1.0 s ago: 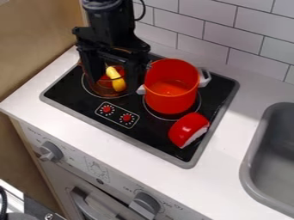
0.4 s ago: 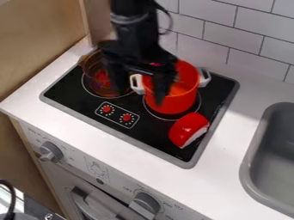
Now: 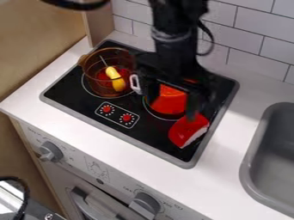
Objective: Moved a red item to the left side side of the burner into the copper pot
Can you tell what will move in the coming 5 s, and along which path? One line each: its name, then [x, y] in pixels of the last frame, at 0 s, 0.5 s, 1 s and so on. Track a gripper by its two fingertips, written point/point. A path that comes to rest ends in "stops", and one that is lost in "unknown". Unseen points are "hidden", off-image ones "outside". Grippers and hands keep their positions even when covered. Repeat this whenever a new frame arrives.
red and white toy sushi: [189, 130] [189, 130] [189, 130] [193, 133] [184, 127] [144, 102] [104, 77] [92, 50] [96, 55] [104, 67] [106, 73]
black robot gripper: [151, 104]/[191, 120] [164, 113]/[203, 134] [166, 131]/[202, 154] [171, 137]/[204, 160] [166, 126]/[194, 146] [128, 103]/[154, 122] [90, 80]/[115, 97] [84, 58]/[101, 74] [86, 50]/[104, 66] [86, 52]/[109, 70] [86, 59]/[112, 76]

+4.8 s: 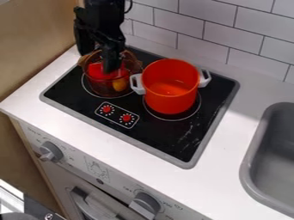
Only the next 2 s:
black robot gripper: [84, 55]/[109, 73] [90, 64]/[118, 81] [105, 74]/[139, 92] [117, 72]/[155, 88] [119, 66]/[155, 81]

